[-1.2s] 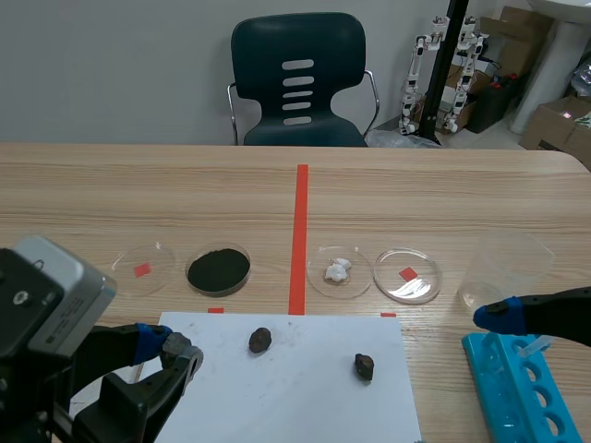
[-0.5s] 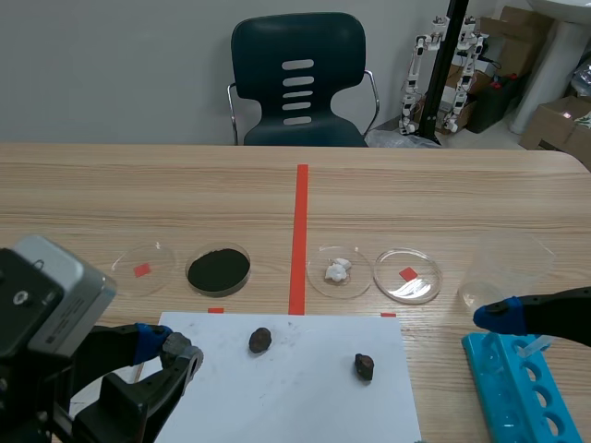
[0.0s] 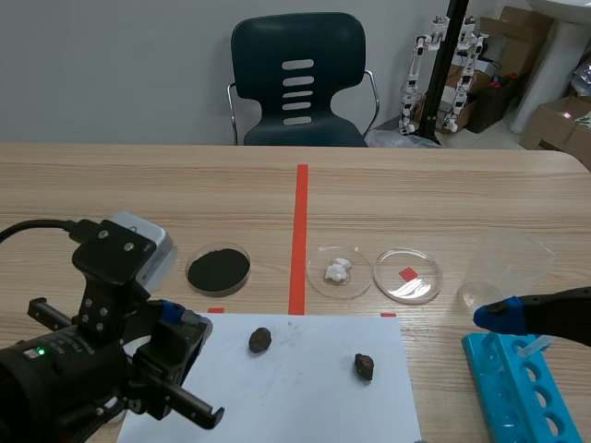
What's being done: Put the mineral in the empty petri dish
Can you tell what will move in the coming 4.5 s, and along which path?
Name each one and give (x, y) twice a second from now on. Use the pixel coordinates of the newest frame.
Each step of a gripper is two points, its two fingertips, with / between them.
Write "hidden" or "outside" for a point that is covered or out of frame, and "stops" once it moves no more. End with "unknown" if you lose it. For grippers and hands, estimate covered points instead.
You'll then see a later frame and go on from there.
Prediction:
grey mineral rock: (188, 320) hidden hidden hidden hidden (149, 262) stops
left gripper: (179, 313)/(205, 325) (148, 265)/(172, 270) (136, 255)/(159, 259) (132, 258)/(155, 262) (133, 260)/(156, 264) (128, 262)/(167, 267) (117, 245)/(177, 251) (112, 242)/(176, 248) stops

